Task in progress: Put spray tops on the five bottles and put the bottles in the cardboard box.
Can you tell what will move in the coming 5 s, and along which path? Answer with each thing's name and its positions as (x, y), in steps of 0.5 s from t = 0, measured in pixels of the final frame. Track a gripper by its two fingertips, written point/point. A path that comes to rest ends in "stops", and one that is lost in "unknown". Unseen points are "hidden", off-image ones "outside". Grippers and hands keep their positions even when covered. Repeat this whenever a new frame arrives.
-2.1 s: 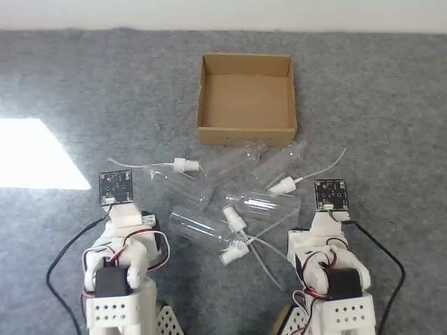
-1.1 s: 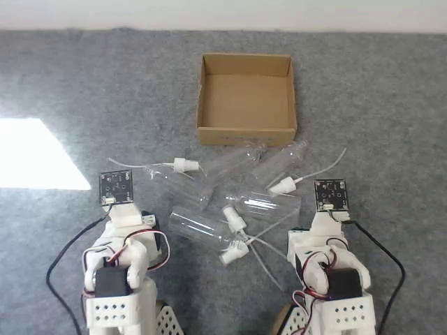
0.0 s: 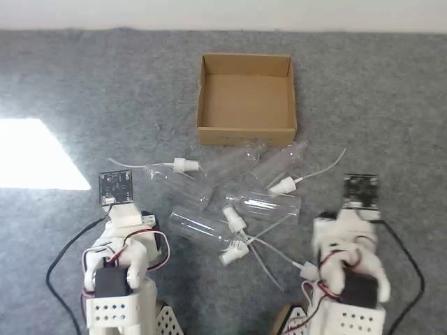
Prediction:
right gripper: (331, 213)/(338, 214) (374, 186)/(381, 187) (377, 176)/(384, 177) (342, 180)/(349, 178) (299, 187)/(313, 180) (268, 198)/(284, 182) (255, 211)/(269, 185) (256, 218)/(269, 188) stops

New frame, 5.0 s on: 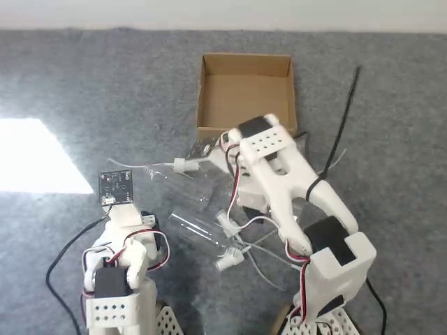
clear plastic bottle: (267, 204) (290, 206) (313, 209) (337, 211) (327, 214) (324, 212) (324, 211) hidden hidden hidden hidden
left gripper: (135, 216)/(142, 215) (135, 216)/(142, 215) (135, 216)/(142, 215) (135, 216)/(142, 215) (135, 216)/(142, 215) (135, 216)/(142, 215) (135, 216)/(142, 215) (135, 216)/(142, 215) (138, 216)/(145, 215) (142, 216)/(149, 216) (154, 212)/(161, 213)
right gripper: (255, 221)/(267, 188) (276, 224)/(289, 191) (297, 228)/(311, 194) (318, 231)/(332, 198) (309, 228)/(324, 196) (303, 225)/(319, 193) (303, 224)/(319, 193) (311, 212)/(327, 183) (317, 206)/(337, 181) (324, 201)/(349, 181) (342, 203)/(372, 195)

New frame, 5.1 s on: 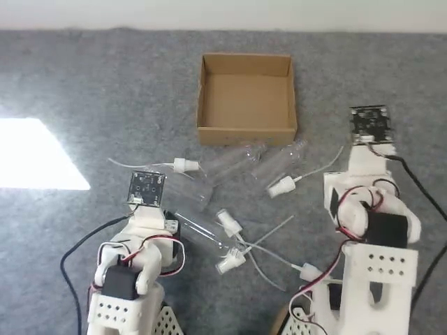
white spray top with tube: (294, 265) (294, 265) (294, 265) (294, 265) (294, 265) (294, 264) (297, 254) (285, 233) (253, 214) (239, 207) (239, 205)
left gripper: (157, 211)/(164, 213) (163, 197)/(170, 200) (190, 189)/(200, 197) (215, 205)/(226, 222) (229, 225)/(236, 248) (242, 237)/(245, 255) (249, 239)/(251, 247) (235, 228)/(237, 233) (208, 211)/(210, 218) (192, 200)/(198, 221) (213, 187)/(223, 211)
right gripper: (346, 204)/(377, 198) (358, 199)/(388, 209) (365, 195)/(391, 215) (372, 195)/(394, 220) stops

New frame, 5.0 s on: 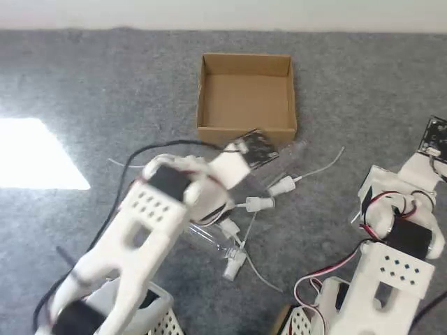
clear plastic bottle: (385, 212) (385, 212) (385, 212) (385, 212) (385, 212) (380, 209) (349, 191) (301, 174) (270, 171) (273, 176) (257, 189)
white spray top with tube: (239, 205) (239, 205) (239, 205) (239, 205) (238, 199) (230, 191) hidden hidden (146, 134) (129, 130) (160, 111)
left gripper: (213, 187)/(223, 211) (231, 190)/(239, 215) (249, 192)/(256, 220) (254, 196)/(260, 222) (252, 192)/(257, 206) (241, 171)/(248, 184) (206, 150)/(217, 159) (171, 134)/(185, 137) (138, 120)/(157, 118) (112, 104)/(142, 100) (143, 79)/(175, 76)
right gripper: (374, 196)/(396, 221) (374, 196)/(396, 221) (374, 196)/(396, 221) (374, 196)/(396, 221) (374, 196)/(396, 221) (369, 194)/(393, 216) (335, 182)/(367, 190) (280, 169)/(316, 161) (245, 163)/(281, 148) (249, 167)/(284, 150) (233, 185)/(264, 163)

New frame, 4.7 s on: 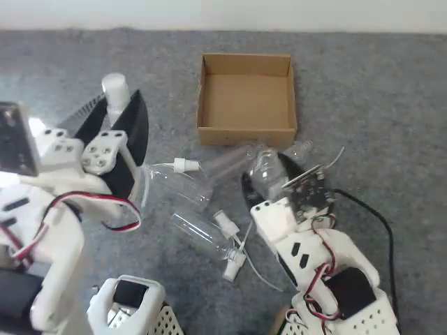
clear plastic bottle: (268, 177) (252, 194) (246, 198) (245, 197) (244, 196) (247, 195) (249, 194) (255, 192) (264, 189) (265, 191) (258, 193)
white spray top with tube: (125, 124) (177, 104) (202, 92) (215, 101) (223, 110) (231, 125) (237, 144) (243, 159) (255, 171) (256, 177) (252, 182)
left gripper: (106, 95)/(138, 89) (160, 71)/(192, 68) (180, 63)/(210, 56) (193, 72)/(223, 67) (202, 80)/(232, 77) (216, 94)/(244, 94) (227, 112)/(253, 116) (231, 130)/(257, 134) (241, 141)/(267, 147) (246, 147)/(270, 157) (237, 160)/(273, 178)
right gripper: (244, 172)/(279, 152) (229, 190)/(258, 167) (223, 193)/(252, 169) (221, 191)/(249, 167) (220, 191)/(248, 166) (222, 190)/(250, 165) (223, 190)/(251, 164) (230, 186)/(258, 161) (240, 181)/(270, 157) (242, 186)/(272, 162) (236, 193)/(264, 166)

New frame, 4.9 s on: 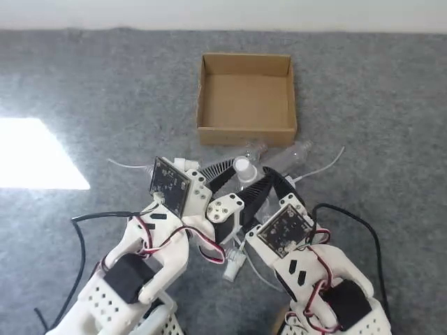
clear plastic bottle: (258, 193) (258, 193) (262, 191) (269, 187) (275, 183) (278, 180) (280, 172) (284, 154) (268, 118) (250, 95) (234, 78)
white spray top with tube: (252, 181) (252, 184) (256, 181) (264, 175) (271, 169) (275, 166) (279, 159) (289, 146) (269, 104) (249, 79) (231, 60)
left gripper: (237, 158)/(272, 174) (236, 168)/(278, 191) (223, 156)/(270, 179) (184, 150)/(232, 165) (144, 145)/(195, 151) (127, 147)/(176, 146) (127, 150)/(172, 147) stops
right gripper: (235, 193)/(264, 166) (236, 193)/(264, 166) (240, 191)/(269, 164) (246, 182)/(276, 159) (252, 174)/(282, 155) (254, 169)/(285, 151) (256, 159)/(288, 141) (259, 139)/(298, 120) (241, 101)/(280, 83) (226, 81)/(261, 64) (213, 66)/(243, 51)

